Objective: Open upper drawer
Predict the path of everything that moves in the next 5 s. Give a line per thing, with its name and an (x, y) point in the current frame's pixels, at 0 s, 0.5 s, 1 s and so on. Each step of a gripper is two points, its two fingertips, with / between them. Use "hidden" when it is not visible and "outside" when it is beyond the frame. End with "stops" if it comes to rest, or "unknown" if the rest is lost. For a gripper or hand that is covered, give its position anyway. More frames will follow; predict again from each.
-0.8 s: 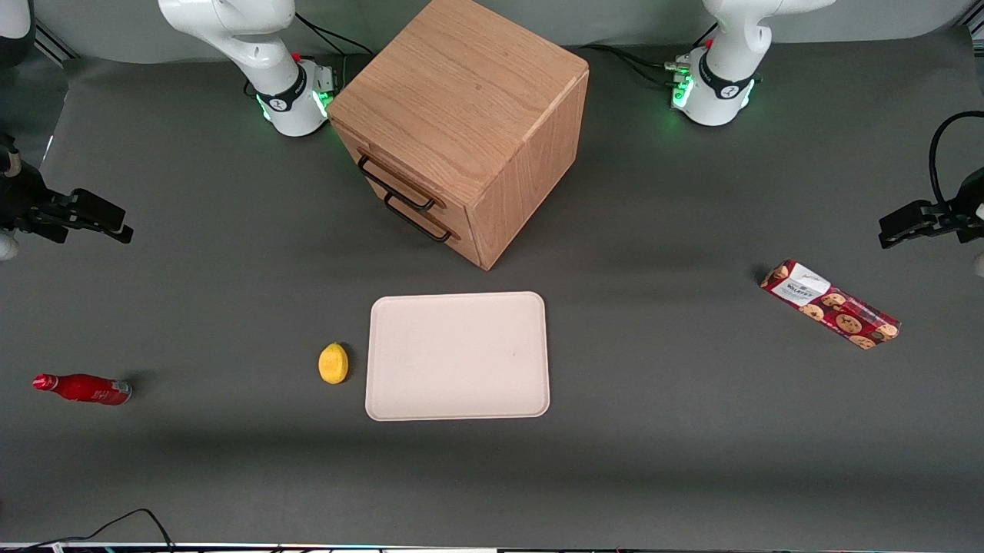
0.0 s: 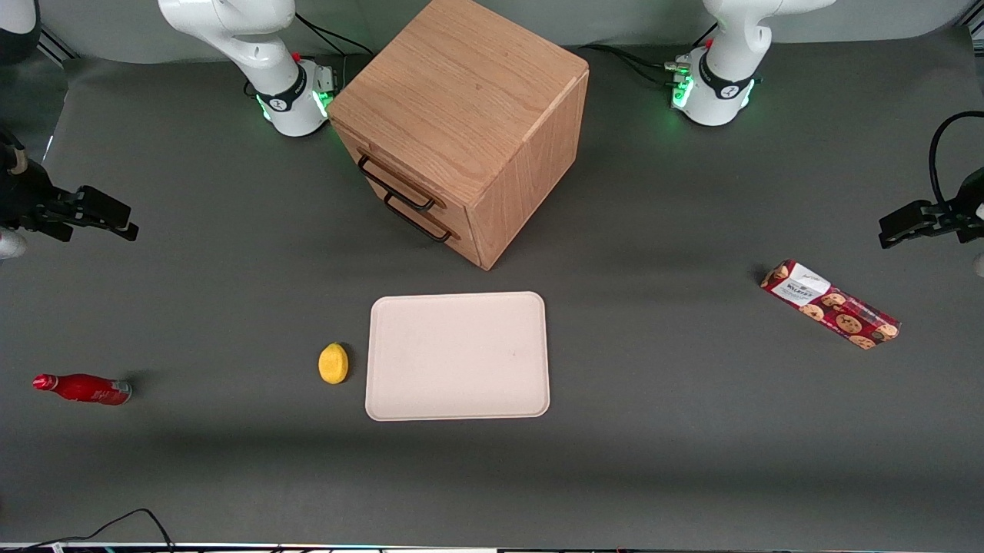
wooden upper drawer with black handle: (447, 128) (447, 128) (447, 128) (447, 128) (447, 128) (447, 128) (446, 129) (441, 136) (432, 147) (422, 159) (408, 174)
gripper: (75, 236)/(135, 235) (165, 230)/(225, 217) (264, 228)/(314, 196) (325, 228)/(364, 191) (363, 224)/(395, 187) (369, 227)/(400, 190) (369, 231)/(397, 194) (364, 238)/(393, 201) (353, 247)/(383, 212) (338, 258)/(371, 224) (315, 273)/(349, 240)

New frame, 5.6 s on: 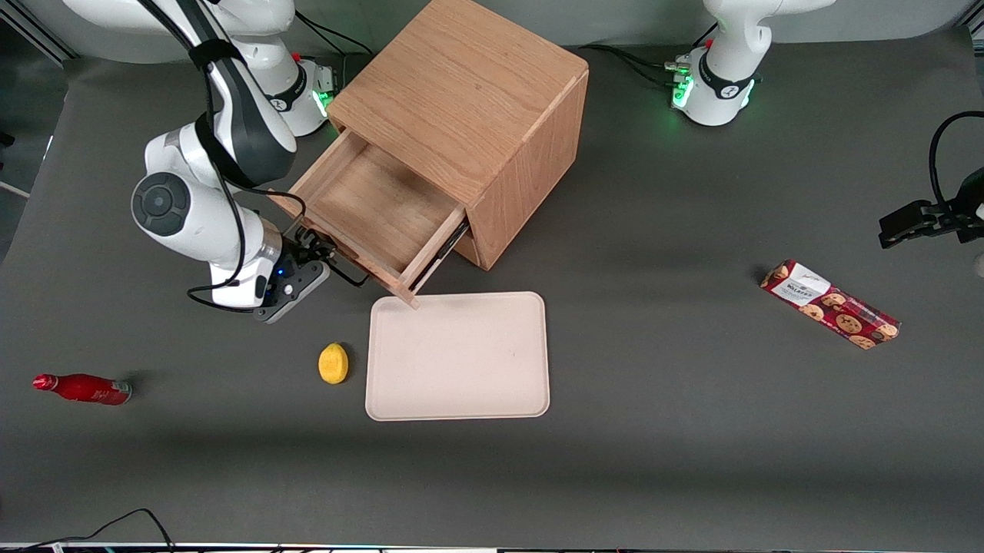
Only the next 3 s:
wooden upper drawer with black handle: (391, 195) (381, 207) (370, 219) stops
gripper: (294, 293)/(331, 262) (276, 310)/(315, 281) (259, 322)/(300, 294) (256, 324)/(297, 297) (228, 322)/(273, 292) (137, 280)/(196, 263) (63, 208)/(122, 210)

